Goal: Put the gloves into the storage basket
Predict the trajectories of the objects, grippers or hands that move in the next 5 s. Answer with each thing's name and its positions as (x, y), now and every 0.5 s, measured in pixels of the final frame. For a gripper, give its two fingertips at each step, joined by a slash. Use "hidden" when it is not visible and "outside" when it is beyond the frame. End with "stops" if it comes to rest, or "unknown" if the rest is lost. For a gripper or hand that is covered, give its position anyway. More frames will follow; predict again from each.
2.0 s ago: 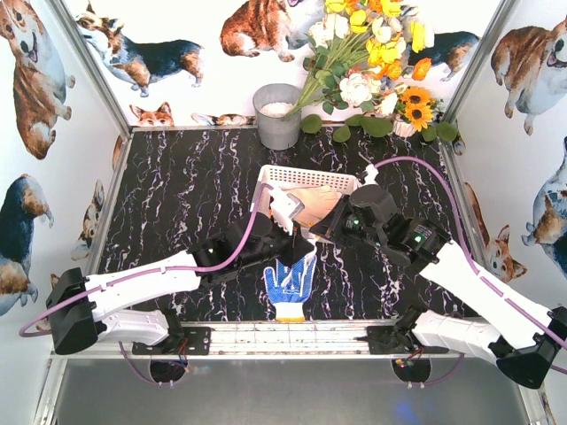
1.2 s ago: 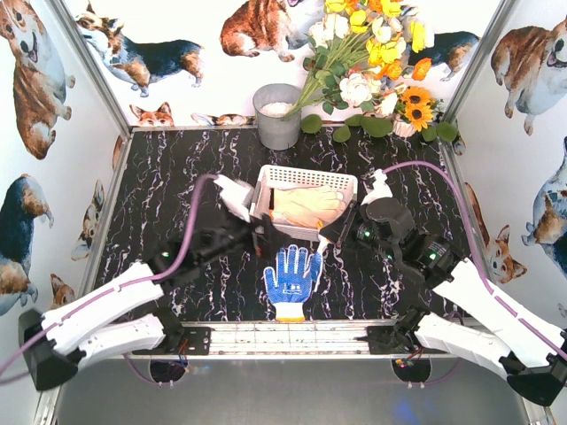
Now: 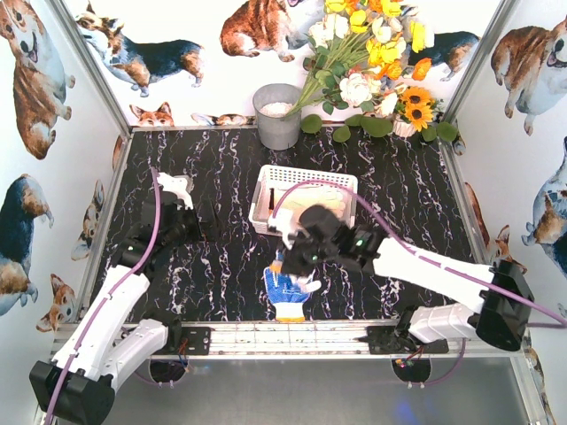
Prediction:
white work glove with blue dots and yellow cuff: (293, 274) (288, 285) (283, 293) stops
left gripper: (215, 240)/(220, 227) (213, 251)/(224, 241) (216, 265)/(232, 259) (239, 290)/(256, 287) (258, 298)/(273, 296) (259, 296)/(272, 294) (259, 297)/(273, 294) stops
right gripper: (281, 269)/(287, 273) (273, 297)/(286, 301) (271, 316)/(290, 322) (301, 304)/(316, 312) (300, 293)/(314, 300) (307, 295)/(318, 300) (300, 296)/(312, 302) (293, 299)/(306, 305) (289, 305)/(302, 310) (289, 306)/(302, 311) (289, 300)/(303, 305)

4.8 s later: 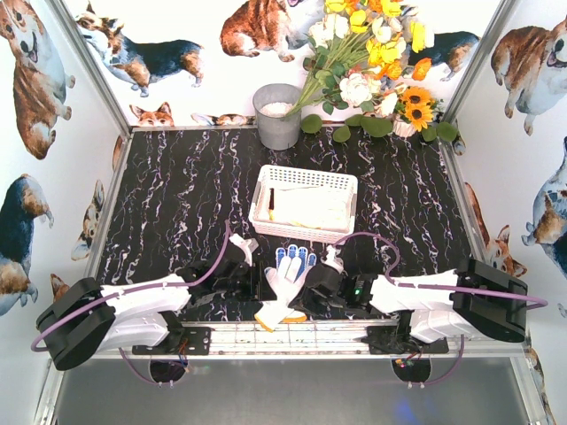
white work glove with blue dots and yellow cuff: (283, 292) (285, 284) (287, 281) (287, 282) (288, 283) (288, 284) (290, 276) (294, 262) (296, 269) (298, 274) (296, 276)
left gripper: (262, 301)/(277, 298) (259, 297)/(274, 292) (265, 297)/(281, 294) (268, 302)/(283, 299) (267, 304)/(280, 302) (267, 303)/(278, 302) (275, 289)/(283, 285) (285, 267)/(291, 262) (285, 280)/(291, 275) (288, 292)/(295, 287) (283, 297)/(291, 292)
right gripper: (288, 306)/(301, 312) (291, 288)/(306, 293) (294, 285)/(308, 289) (295, 289)/(309, 291) (294, 295)/(307, 298) (292, 300)/(307, 299) (294, 281)/(306, 284) (301, 259)/(309, 262) (306, 270)/(315, 272) (306, 275)/(317, 276) (307, 281)/(320, 282)

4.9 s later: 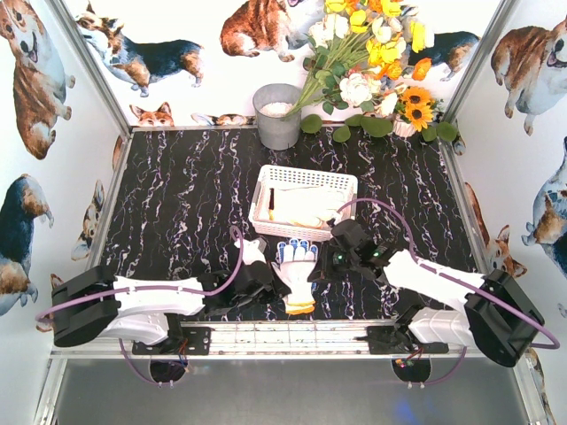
right gripper: (307, 281)/(320, 282) (306, 282)/(319, 283) (306, 284)/(319, 285) (308, 292)/(322, 294) (307, 301)/(323, 303) (305, 302)/(321, 303) (303, 304)/(319, 303) (306, 298)/(322, 299) (307, 299)/(323, 300) (305, 300)/(321, 300) (303, 303)/(319, 302)

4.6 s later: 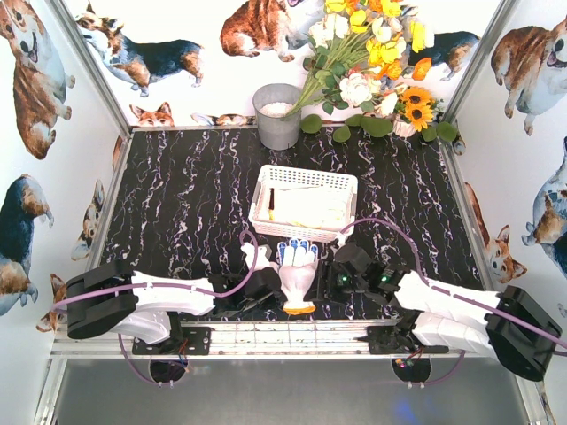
white work glove with blue dots and yellow cuff: (295, 279) (296, 279) (296, 283) (295, 292) (299, 295) stops
blue-dotted work glove with yellow cuff: (295, 275) (296, 276) (297, 280) (298, 288) (300, 290) stops
left gripper: (279, 304)/(288, 299) (278, 304)/(287, 300) (277, 307)/(288, 302) (275, 312)/(290, 306) (280, 317)/(297, 311) (282, 322)/(297, 319) stops
right gripper: (304, 299)/(320, 300) (302, 304)/(318, 303) (300, 310)/(316, 309) (298, 318)/(314, 317) (310, 308)/(326, 309) (307, 279)/(320, 281) (303, 277)/(313, 279) (298, 272)/(307, 276) (298, 270)/(306, 275) (300, 272)/(307, 277) (294, 260)/(302, 266)

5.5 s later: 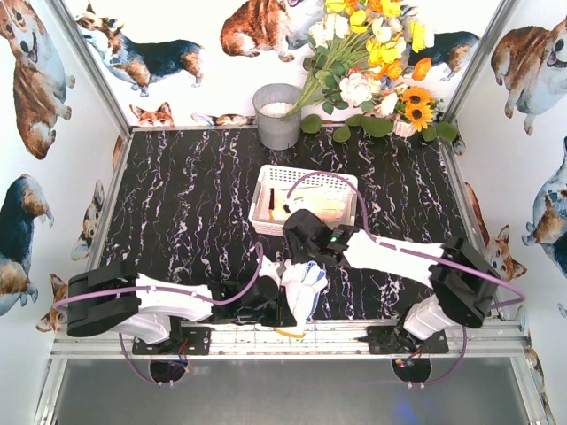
right gripper: (286, 259)/(295, 264) (301, 261)/(312, 265) (317, 282)/(330, 287) (313, 286)/(327, 289) (315, 288)/(325, 291) (325, 282)/(332, 286) (317, 282)/(326, 285) (319, 282)/(326, 285) (320, 278)/(327, 281) (320, 274)/(328, 277) (313, 282)/(324, 285)

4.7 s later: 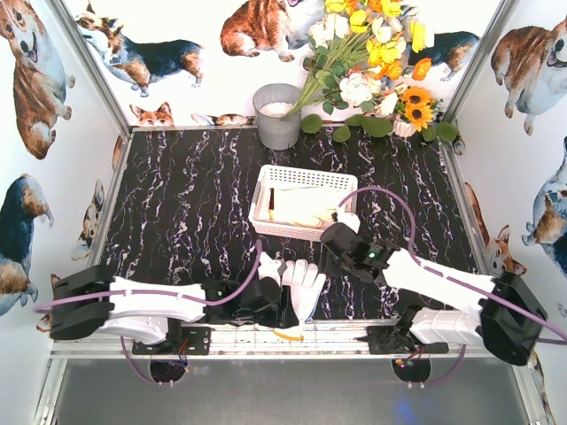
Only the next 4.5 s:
white work glove with blue dots and yellow cuff: (298, 297) (295, 297) (295, 297) (296, 297) (291, 292) (289, 290) stops
blue-dotted work glove with yellow cuff: (299, 297) (297, 298) (296, 298) (295, 298) (291, 294) (289, 291) (289, 291) (289, 291) (289, 291) hidden
left gripper: (283, 328)/(299, 324) (272, 317)/(286, 310) (266, 310)/(278, 302) (268, 311)/(276, 304) (269, 310)/(282, 303) (271, 310)/(287, 305) (276, 313)/(292, 309) stops
right gripper: (319, 272)/(328, 275) (310, 289)/(322, 291) (306, 304)/(320, 306) (310, 314)/(324, 317) (306, 304)/(318, 306) (303, 300)/(316, 302) (303, 311)/(318, 314) (299, 320)/(316, 324) (296, 323)/(312, 328) (289, 324)/(303, 326)

